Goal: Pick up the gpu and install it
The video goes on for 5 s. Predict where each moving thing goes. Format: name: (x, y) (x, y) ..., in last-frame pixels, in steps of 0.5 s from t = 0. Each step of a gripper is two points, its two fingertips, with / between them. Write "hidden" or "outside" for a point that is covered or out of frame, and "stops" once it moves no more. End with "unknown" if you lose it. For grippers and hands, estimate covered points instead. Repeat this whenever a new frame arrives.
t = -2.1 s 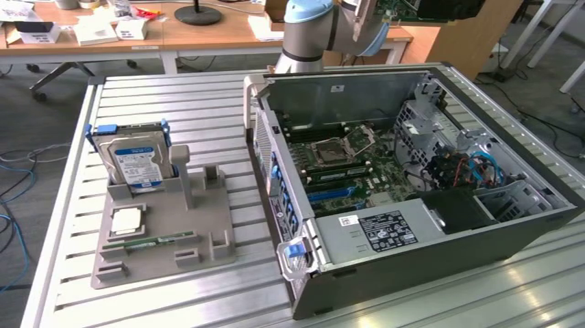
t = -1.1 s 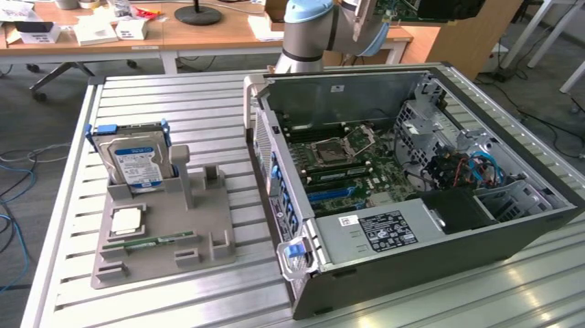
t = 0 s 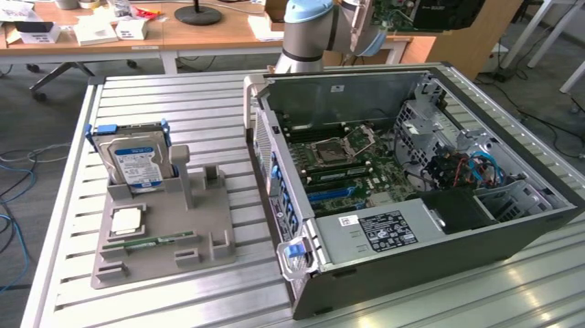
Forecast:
graphics card with black cooler: (420, 9) (417, 14) (414, 17) (412, 20) (409, 23) (407, 26) (403, 34) (401, 37) (400, 40) (398, 45) (395, 51)
gripper: outside/(443, 3) (431, 6)/(439, 11) (427, 12)/(435, 18) (423, 12)/(430, 18) (420, 14)/(427, 21) (418, 21)/(424, 28) (415, 28)/(422, 35) (413, 33)/(420, 40) (413, 33)/(419, 40) (411, 39)/(417, 46) (408, 45)/(414, 52)

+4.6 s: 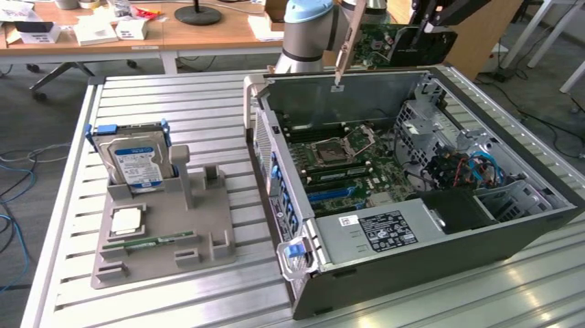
graphics card with black cooler: (398, 46) (395, 53) (392, 59) (389, 65) (387, 70) (384, 76) (381, 81) (380, 84) (379, 87) (378, 90) (377, 93)
gripper: (410, 40)/(416, 47) (407, 47)/(414, 53) (405, 52)/(411, 59) (403, 58)/(408, 65) (400, 64)/(406, 71) (398, 70)/(404, 77) (396, 75)/(401, 82) (395, 77)/(400, 84) (394, 79)/(399, 86) (392, 84)/(397, 91) (390, 89)/(395, 96)

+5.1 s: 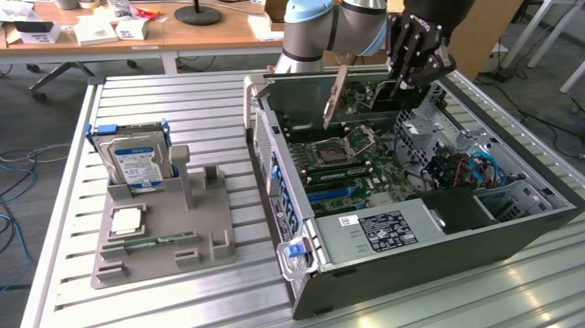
graphics card with black cooler: (377, 94) (374, 99) (373, 104) (371, 109) (370, 112) (369, 116) (368, 120) (367, 121) (366, 124) stops
gripper: (390, 90)/(395, 98) (388, 95)/(393, 102) (386, 100)/(391, 107) (385, 105)/(389, 112) (383, 108)/(388, 115) (382, 112)/(386, 119) (381, 115)/(385, 122) (380, 117)/(384, 124) (379, 120)/(383, 127) stops

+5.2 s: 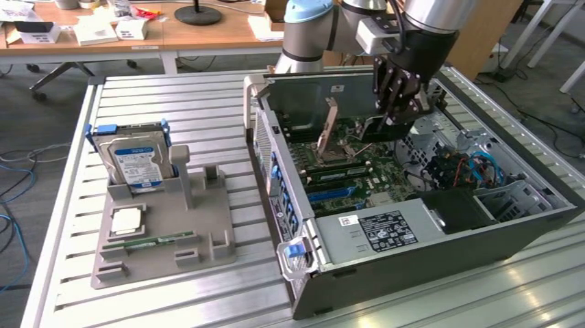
graphics card with black cooler: (365, 128) (366, 131) (367, 133) (367, 135) (367, 137) (365, 141) (364, 143) (363, 145) (362, 147) (360, 149) (359, 151)
gripper: (378, 124)/(383, 131) (379, 126)/(384, 133) (381, 128)/(385, 135) (381, 130)/(386, 137) (381, 131)/(385, 138) (379, 135)/(384, 142) (378, 138)/(382, 146) (377, 139)/(382, 146) (376, 139)/(380, 147) (375, 142)/(379, 149) (373, 145)/(378, 153)

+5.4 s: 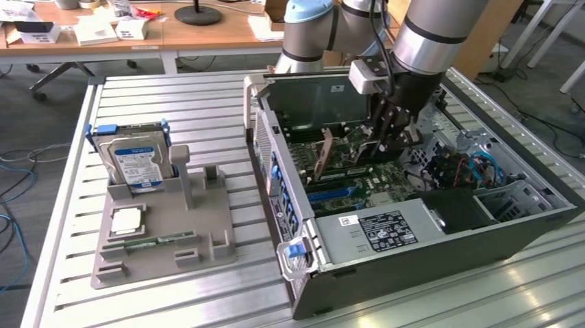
graphics card with black cooler: (358, 153) (357, 155) (356, 156) (354, 156) (353, 157) (352, 157) (351, 159) (351, 161) stops

